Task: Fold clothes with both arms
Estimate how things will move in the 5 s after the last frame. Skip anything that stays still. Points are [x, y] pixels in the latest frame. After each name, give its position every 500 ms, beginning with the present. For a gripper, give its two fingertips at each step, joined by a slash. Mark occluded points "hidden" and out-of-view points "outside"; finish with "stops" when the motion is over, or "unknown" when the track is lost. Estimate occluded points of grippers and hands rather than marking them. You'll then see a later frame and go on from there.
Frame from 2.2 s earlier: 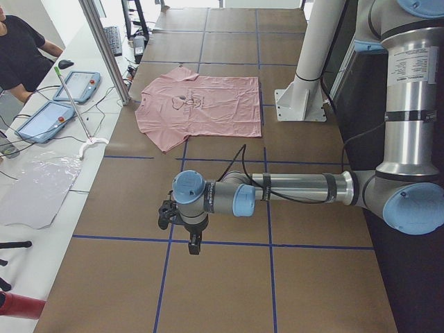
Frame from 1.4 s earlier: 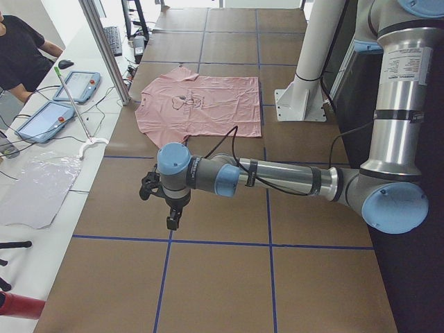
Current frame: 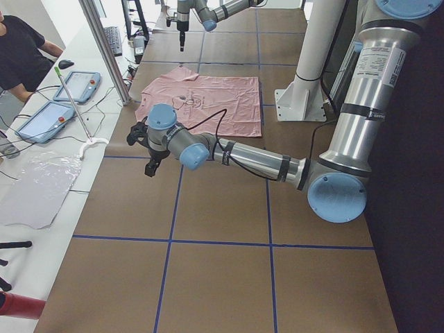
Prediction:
robot's left gripper: [153, 174]/[164, 156] [149, 173]/[161, 156] [149, 173]/[161, 156] [149, 173]/[161, 156] [149, 173]/[161, 156] [149, 174]/[161, 156] [149, 174]/[161, 157] [149, 175]/[161, 157] [149, 174]/[161, 157] [148, 172]/[159, 155] [154, 156]/[161, 139]
robot's right gripper: [183, 51]/[183, 45] [181, 64]/[181, 57] [182, 68]/[182, 61] [182, 69]/[182, 63] [182, 69]/[182, 65] [180, 68]/[180, 68] [178, 69]/[178, 69] [176, 79]/[176, 79] [171, 83]/[171, 83] [172, 86]/[172, 82] [180, 78]/[181, 71]

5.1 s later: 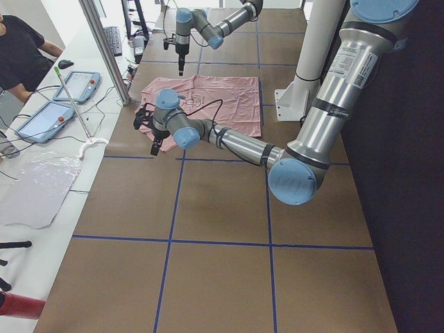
robot's left gripper: [155, 154]/[161, 138] [160, 150]/[163, 137] [163, 154]/[166, 142] [164, 153]/[167, 143] [164, 154]/[166, 145] [162, 151]/[163, 148] [161, 146]/[161, 146] [159, 131]/[159, 130] [173, 109]/[173, 109] [174, 106]/[174, 106] [174, 105]/[173, 102]
robot's right gripper: [182, 76]/[182, 69] [190, 54]/[191, 48] [190, 50]/[192, 44] stops

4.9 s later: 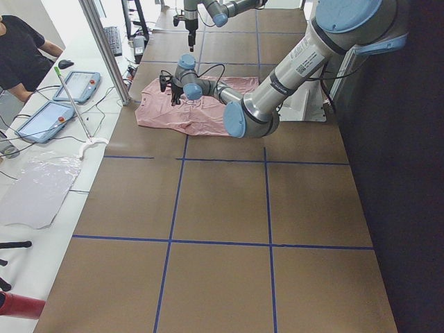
robot's left gripper: [174, 105]/[173, 104] [181, 105]/[180, 92] [194, 118]/[194, 104] [209, 124]/[208, 108] [215, 119]/[213, 104] stops
robot's right gripper: [193, 52]/[194, 46] [194, 52]/[196, 45] [210, 55]/[213, 48] [236, 64]/[238, 58] [251, 73]/[252, 66] [253, 78]/[254, 71] [254, 81]/[255, 73] [254, 81]/[255, 73] [254, 80]/[255, 77] stops

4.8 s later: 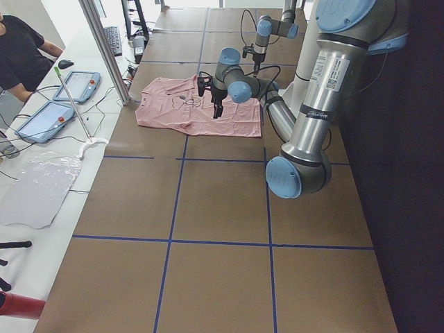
robot's left gripper: [215, 118]/[213, 103] [215, 119]/[214, 104] [234, 126]/[230, 112] [256, 133]/[250, 121] [259, 137]/[254, 125] [259, 141]/[253, 130] [259, 141]/[253, 131] [259, 140]/[254, 130] [257, 138]/[254, 132] [257, 136]/[256, 134] [258, 128]/[257, 127]
robot's right gripper: [255, 79]/[255, 79] [254, 77]/[254, 77] [252, 74]/[252, 74] [251, 73]/[251, 73] [251, 72]/[251, 72] stops

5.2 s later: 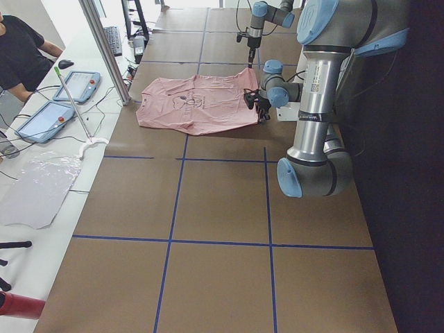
pink printed T-shirt: [200, 103] [208, 103] [216, 103] [217, 103] [212, 105] [206, 105] [201, 105] [199, 105] stops
robot's left gripper: [259, 124]/[259, 123] [266, 113]/[266, 112] [278, 105]/[278, 104] [263, 106]/[262, 106] [232, 110]/[232, 110] [206, 116]/[206, 116] [185, 121]/[185, 120] [178, 131]/[178, 130] [177, 129]/[177, 129] [176, 127]/[176, 126] [176, 129]/[177, 119]
robot's right gripper: [250, 68]/[250, 68] [260, 62]/[260, 62] [275, 56]/[275, 56] [256, 57]/[256, 57] [226, 61]/[226, 61] [201, 61]/[201, 61] [181, 64]/[181, 64] [177, 67]/[177, 67] [177, 67]/[177, 67] [178, 69]/[178, 69] [182, 73]/[184, 69]

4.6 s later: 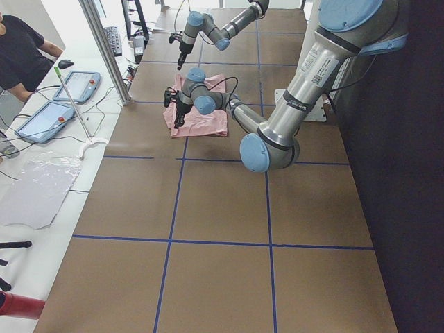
pink printed T-shirt: [198, 105] [198, 105] [198, 105] [198, 105] [198, 105] [198, 105] [198, 105] [198, 105] [203, 101] [209, 95] [221, 91]
robot's left gripper: [176, 127]/[176, 126] [177, 126]/[177, 114] [181, 119]/[181, 106] [184, 118]/[183, 105] [184, 117]/[183, 104] [184, 117]/[183, 104] [184, 117]/[183, 104] [184, 116]/[184, 103] [184, 115]/[184, 101] [185, 112]/[185, 99] [189, 109]/[188, 95]
robot's right gripper: [179, 70]/[180, 70] [186, 71]/[188, 67] [206, 68]/[209, 62] [218, 77]/[220, 70] [219, 80]/[221, 72] [220, 80]/[221, 73] [221, 82]/[223, 76] [223, 81]/[224, 79] [224, 78]/[224, 78] [237, 68]/[237, 68] [263, 65]/[263, 65]

